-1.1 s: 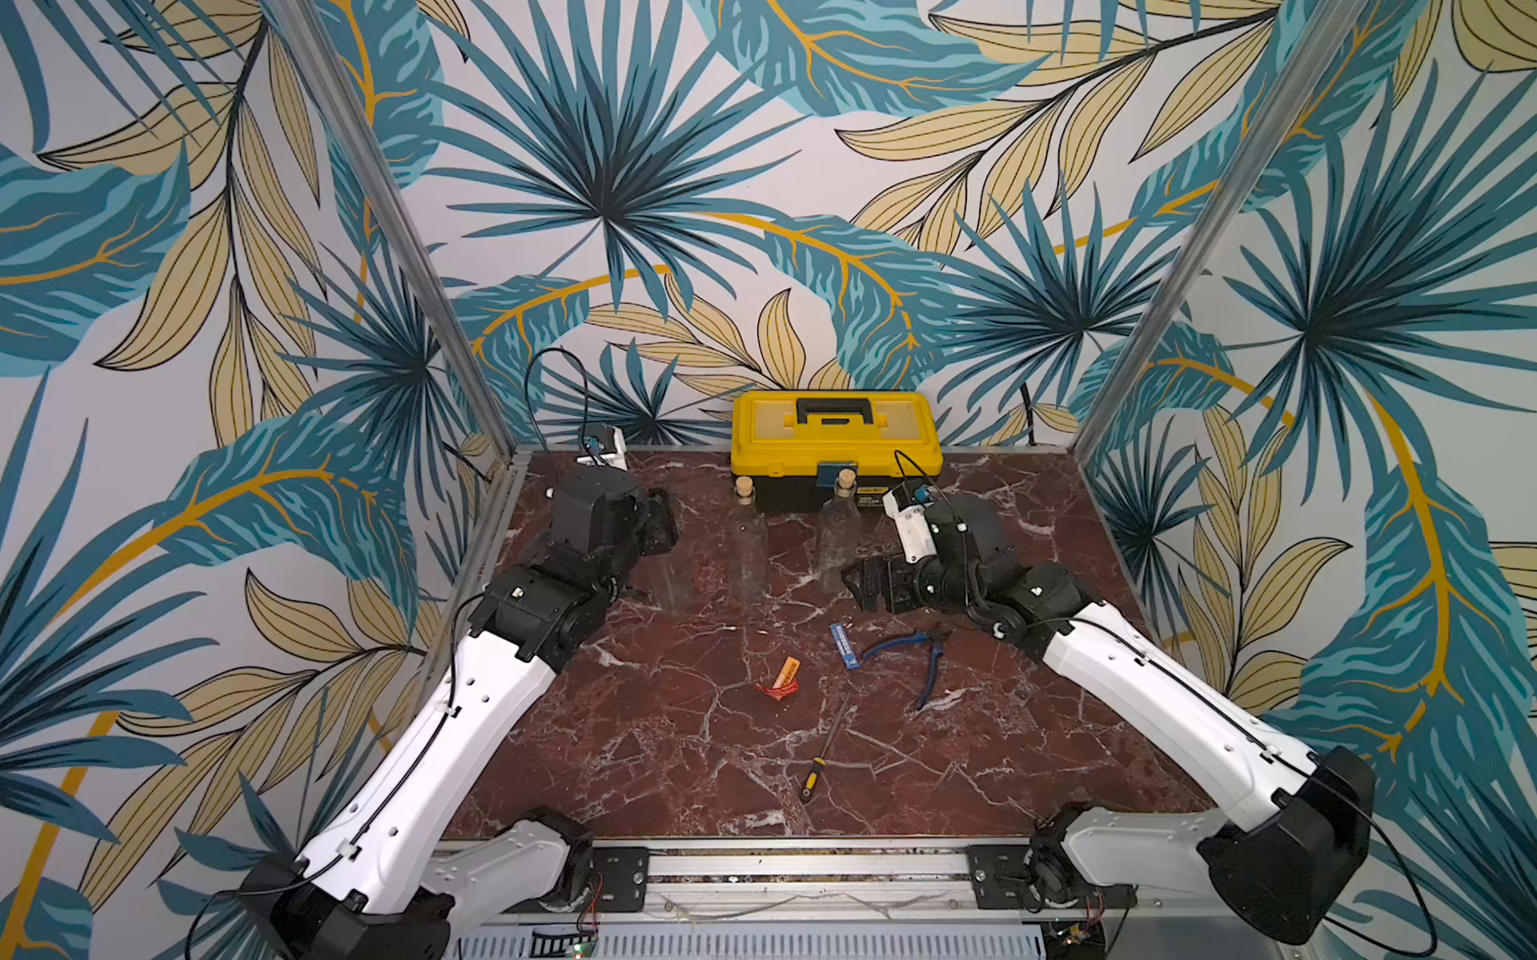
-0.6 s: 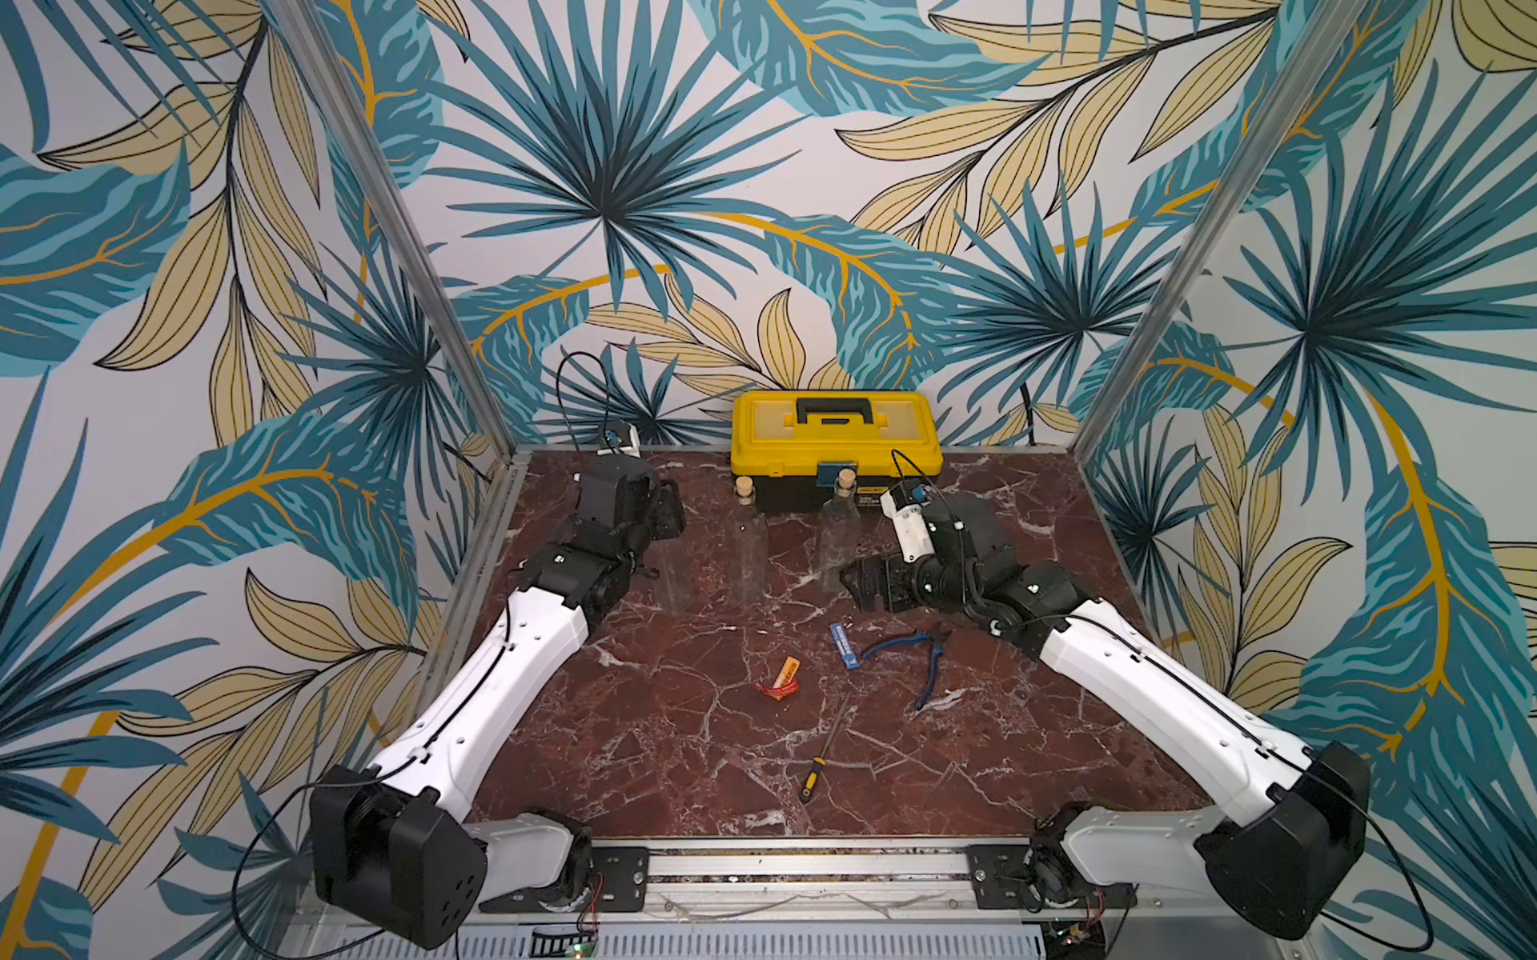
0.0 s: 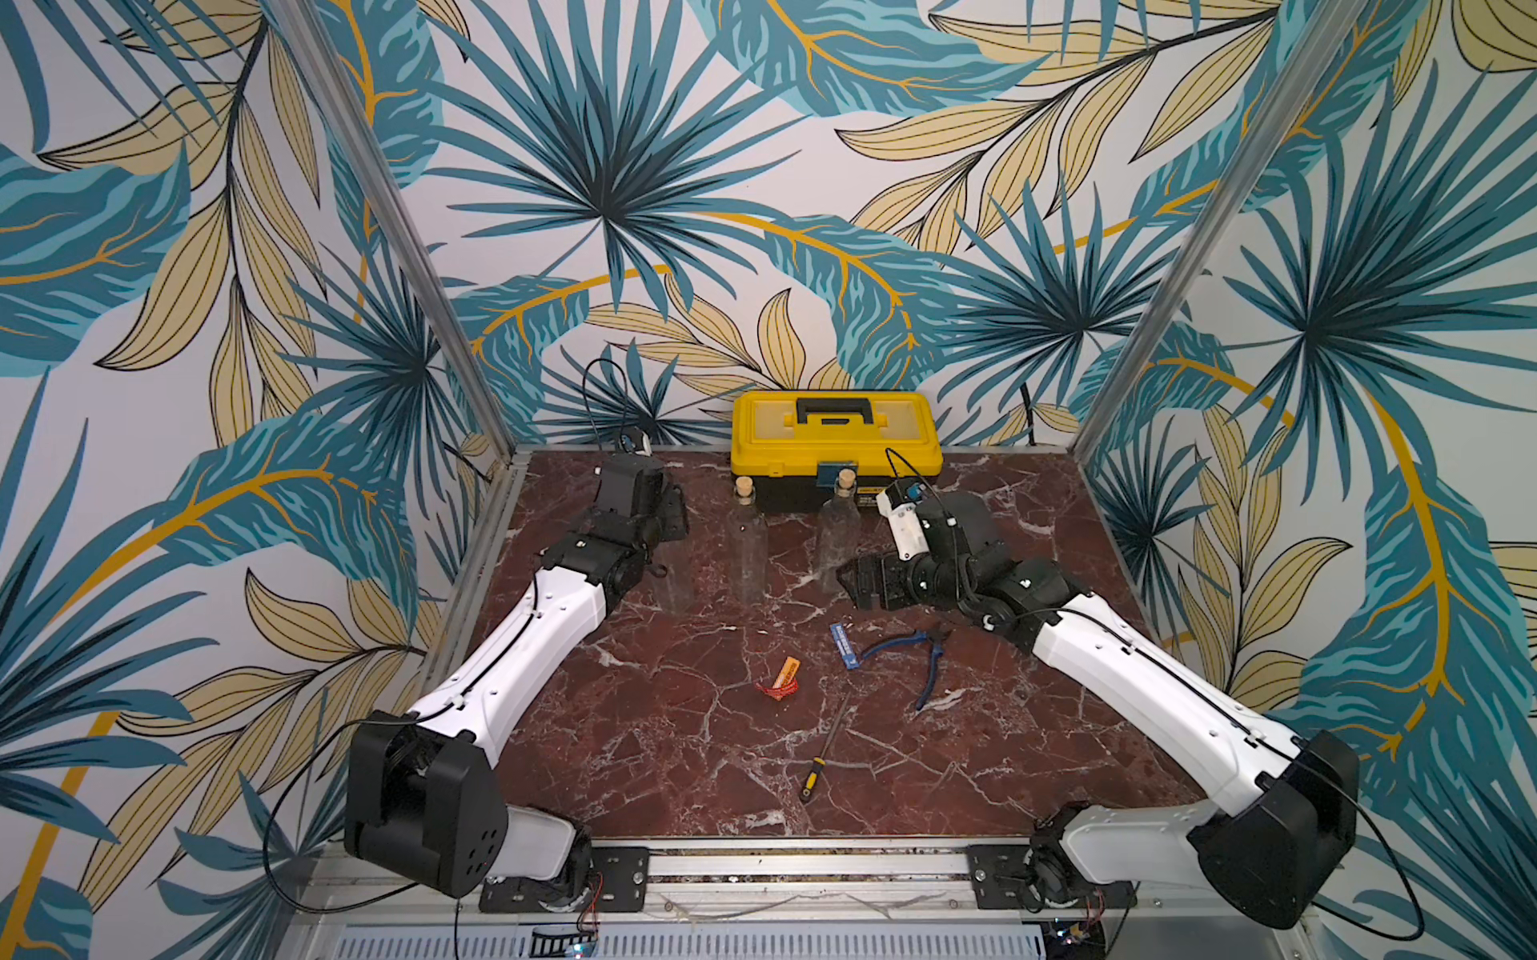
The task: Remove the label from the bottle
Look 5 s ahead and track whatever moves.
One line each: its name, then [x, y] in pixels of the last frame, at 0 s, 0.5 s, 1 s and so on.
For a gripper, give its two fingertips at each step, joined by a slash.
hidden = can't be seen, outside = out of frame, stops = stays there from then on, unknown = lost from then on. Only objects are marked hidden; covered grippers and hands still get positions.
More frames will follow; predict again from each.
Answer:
clear glass bottle with black cap: [672, 550] [675, 549] [680, 542] [692, 530] stops
left gripper: [658, 492]/[677, 490] [661, 494]/[678, 492] [665, 489]/[682, 487] [677, 476]/[696, 473] [684, 468]/[703, 466] [684, 464]/[708, 461] [684, 461]/[711, 459] [675, 449]/[701, 447] [658, 480]/[682, 475] [648, 538]/[672, 538] [636, 566]/[660, 566]
right gripper: [838, 571]/[853, 600] [838, 571]/[853, 600] [838, 571]/[852, 599] [835, 569]/[849, 596] [833, 567]/[848, 593] [833, 566]/[848, 593] [833, 566]/[848, 593] [835, 565]/[849, 593] [850, 562]/[862, 593] [881, 554]/[886, 590] [915, 542]/[913, 576]

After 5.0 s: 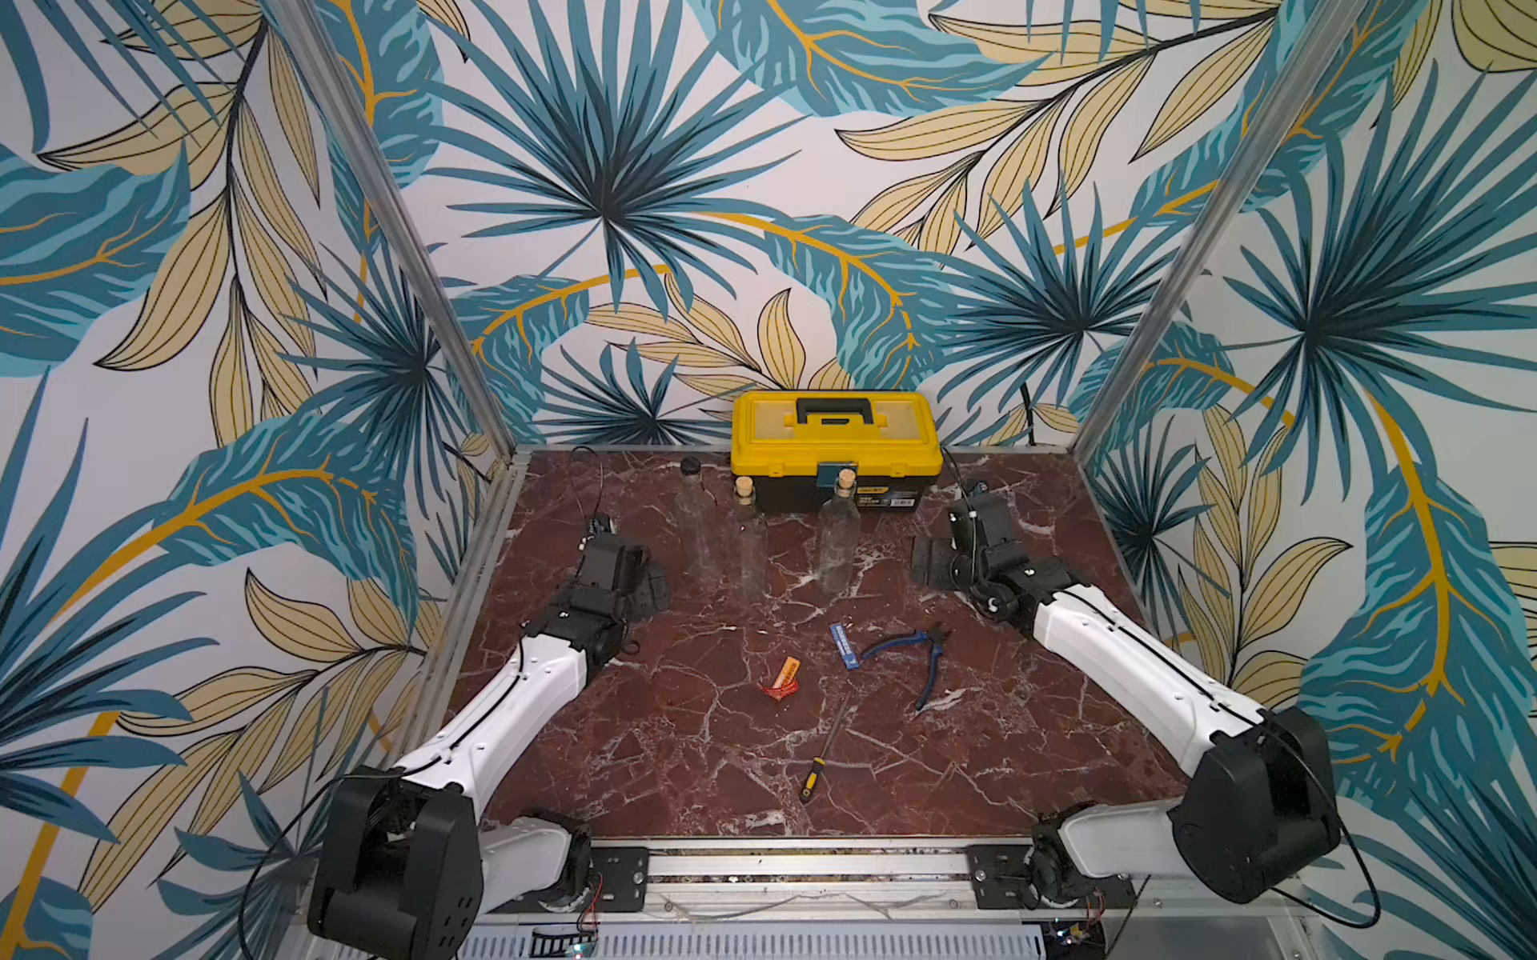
left gripper: [636, 566]/[660, 566] [598, 562]/[619, 562] [591, 567]/[609, 562] [593, 575]/[611, 562] [600, 578]/[616, 560] [606, 581]/[618, 563] [610, 586]/[620, 569] stops
right gripper: [915, 542]/[913, 576] [945, 535]/[937, 564] [958, 532]/[945, 564] [979, 538]/[969, 573] [990, 563]/[982, 594] stops

